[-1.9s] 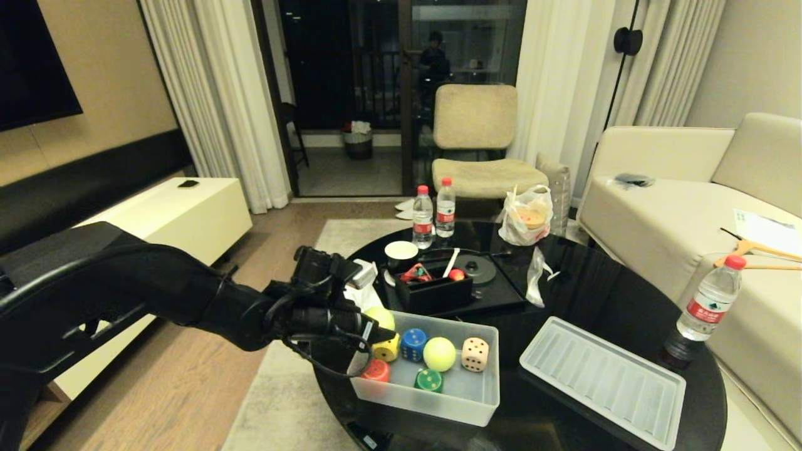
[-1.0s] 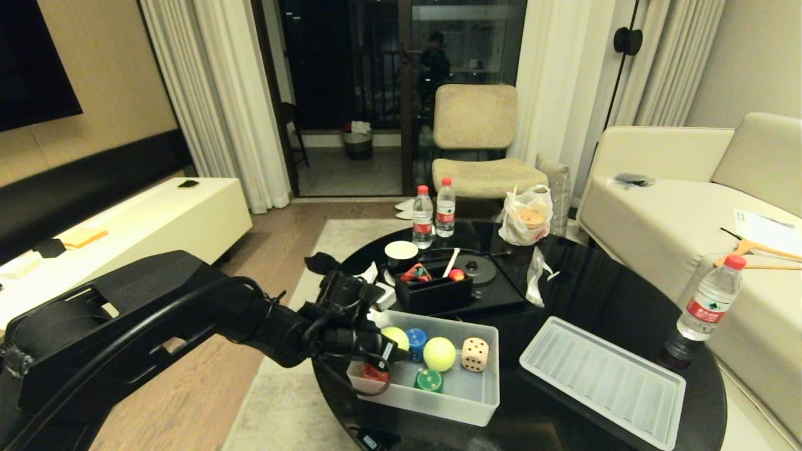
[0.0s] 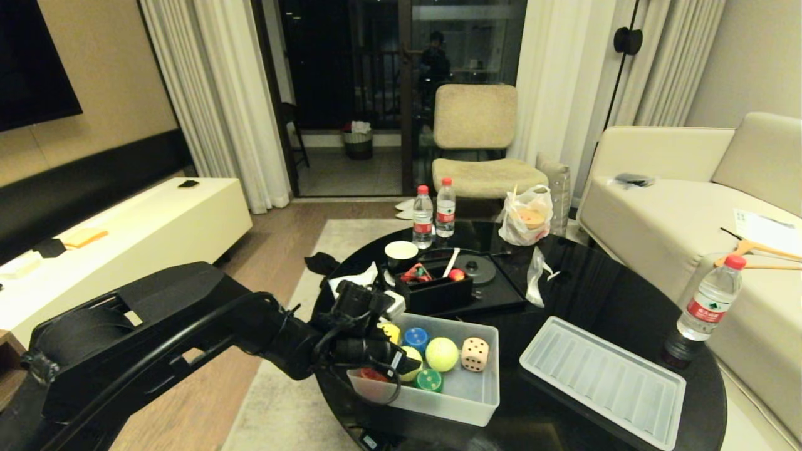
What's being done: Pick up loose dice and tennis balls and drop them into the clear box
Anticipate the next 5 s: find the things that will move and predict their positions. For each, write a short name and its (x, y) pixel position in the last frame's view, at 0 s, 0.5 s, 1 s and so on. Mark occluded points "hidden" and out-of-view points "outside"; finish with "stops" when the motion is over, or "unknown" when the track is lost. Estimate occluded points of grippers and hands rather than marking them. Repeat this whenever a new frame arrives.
robot's left gripper: (411, 319) (406, 276) (301, 186) (123, 244) outside outside outside stops
robot's right gripper: outside outside outside outside outside outside outside outside outside outside (756, 304)

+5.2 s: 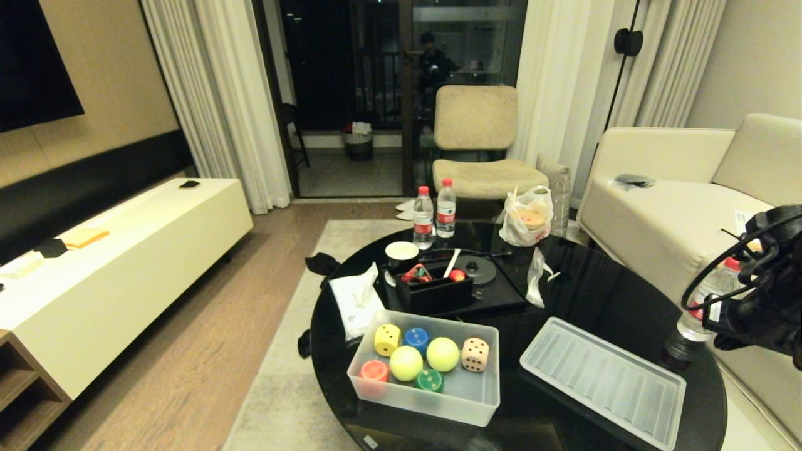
clear ribbed plastic lid: (604, 377) (604, 377) (604, 377) (604, 377) (604, 377) (604, 377) (605, 379) (610, 382) (617, 385) (623, 388) (623, 388)
robot's right gripper: (737, 327) (706, 355) (690, 371) (691, 384) (686, 388) (689, 390) stops

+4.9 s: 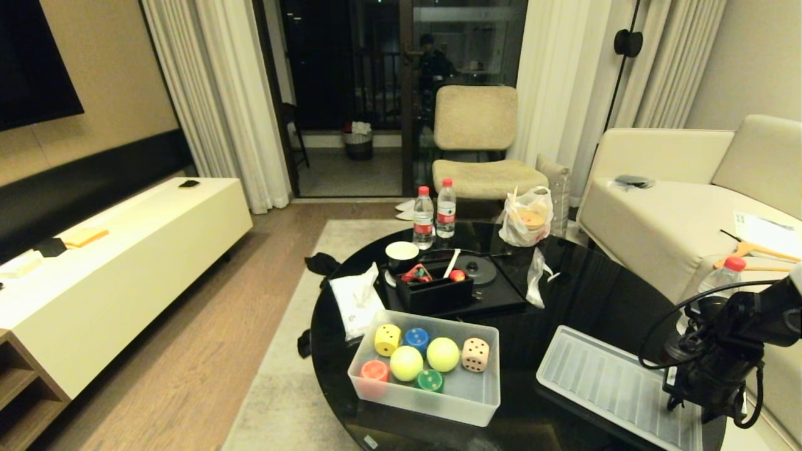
clear ribbed plastic lid: (623, 388) (623, 388) (620, 385) (618, 382) (622, 377) (633, 373) (641, 369) (647, 363) (652, 352) (656, 339) (650, 321)
robot's right gripper: (692, 396) (694, 396) (695, 394) (698, 391) (709, 378) (727, 370) (739, 361) (748, 350) (754, 342) (769, 328) (771, 310)

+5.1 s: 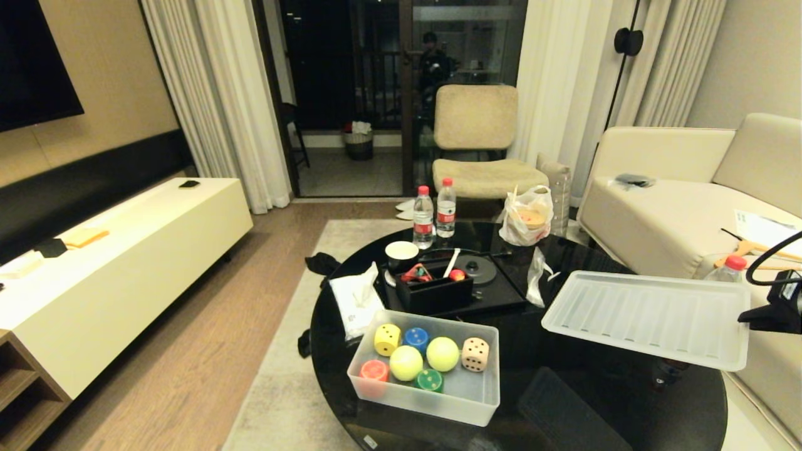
clear ribbed plastic lid: (649, 318) (606, 295) (557, 285) (513, 290) (479, 299) (457, 318) (446, 332) (440, 338) (437, 341) (436, 344) (437, 348)
robot's right gripper: (771, 307) (719, 277) (657, 262) (607, 267) (567, 271) (547, 284) (536, 297) (531, 301) (526, 311) (525, 316) (526, 322)

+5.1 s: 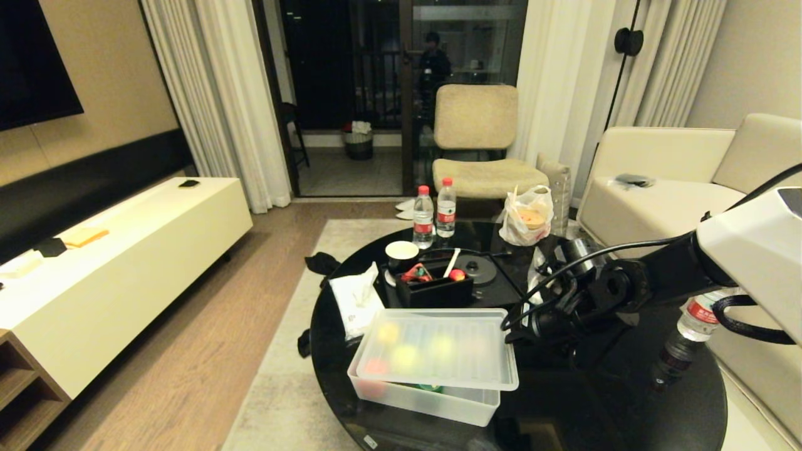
clear ribbed plastic lid: (437, 348) (436, 353) (430, 356) (429, 357) (429, 358) (425, 361) (427, 362) (429, 359) stops
robot's right gripper: (527, 323) (526, 331) (520, 339) (520, 343) (519, 344) (518, 347) (519, 343) (519, 336) (522, 341) (522, 343) (520, 337)

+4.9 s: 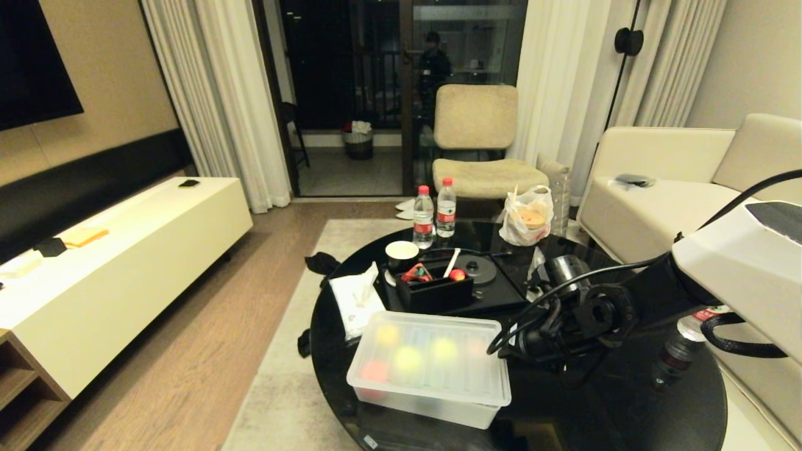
robot's right gripper: (520, 337) (522, 338) (520, 334) (520, 329) (521, 337) (518, 342) (515, 347) (515, 348) (517, 346) (530, 324) (537, 298)

